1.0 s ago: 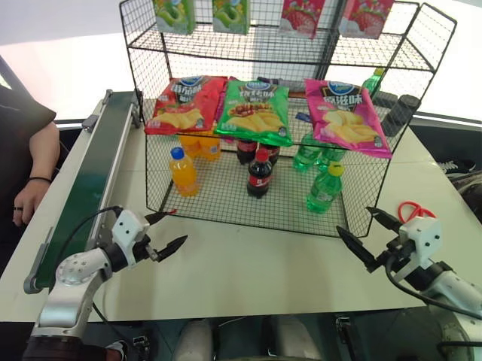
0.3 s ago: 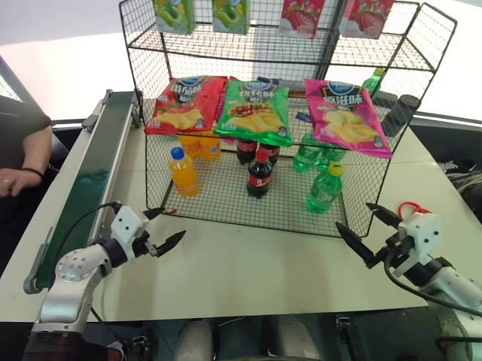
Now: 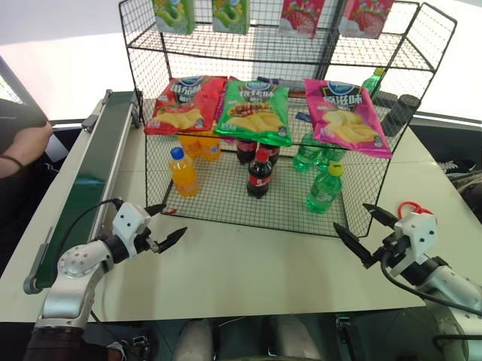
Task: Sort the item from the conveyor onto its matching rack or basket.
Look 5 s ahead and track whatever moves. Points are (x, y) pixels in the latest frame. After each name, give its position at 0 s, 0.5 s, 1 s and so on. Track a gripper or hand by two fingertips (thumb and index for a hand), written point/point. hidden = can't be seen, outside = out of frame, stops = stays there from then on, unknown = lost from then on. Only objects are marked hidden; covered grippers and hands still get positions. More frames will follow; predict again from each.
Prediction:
green soda bottle with yellow cap: (324, 190) (324, 190) (324, 190) (292, 208) (79, 69) (64, 50) (107, 79) (99, 92) (91, 112) (81, 132) (69, 159)
left gripper: (166, 205)/(188, 227) (170, 205)/(191, 227) (172, 207)/(192, 229) (176, 205)/(196, 228) (179, 205)/(198, 228) (148, 200)/(174, 217) (100, 194)/(134, 199) (60, 196)/(102, 188) (58, 195)/(99, 187) (57, 196)/(97, 187) (54, 195)/(94, 187)
right gripper: (333, 222)/(362, 204) (329, 223)/(359, 205) (327, 221)/(356, 202) (326, 219)/(355, 200) (324, 216)/(354, 196) (316, 212)/(343, 193) (296, 214)/(320, 192) (242, 238)/(261, 209) (237, 242)/(254, 211) stops
human hand: outside outside (335, 178)/(340, 166) (281, 201)/(297, 192) outside outside (78, 74)/(95, 68) (1, 143)/(47, 126) outside outside outside

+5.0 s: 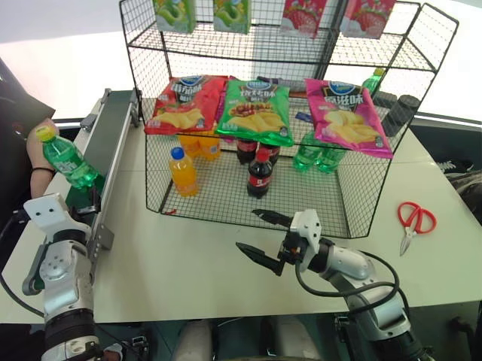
green soda bottle with yellow cap: (69, 159) (54, 190) (55, 170) (166, 184) (241, 199) (258, 204) (274, 197) (298, 190) (321, 183) (326, 184) (325, 188)
left gripper: (54, 195)/(94, 187) (47, 195)/(83, 187) (50, 178)/(89, 171) (158, 187)/(189, 197) (238, 198)/(254, 221) (254, 201)/(266, 229) (256, 198)/(266, 229) (245, 197)/(258, 227) (234, 196)/(249, 225) (234, 194)/(250, 224) (236, 192)/(253, 221)
right gripper: (235, 242)/(252, 211) (233, 241)/(250, 209) (238, 230)/(255, 199) (236, 226)/(253, 194) (236, 217)/(252, 188) (243, 215)/(263, 190) (259, 204)/(283, 188) (283, 193)/(309, 184) (308, 181)/(336, 180) (313, 179)/(341, 181) (314, 178)/(345, 178)

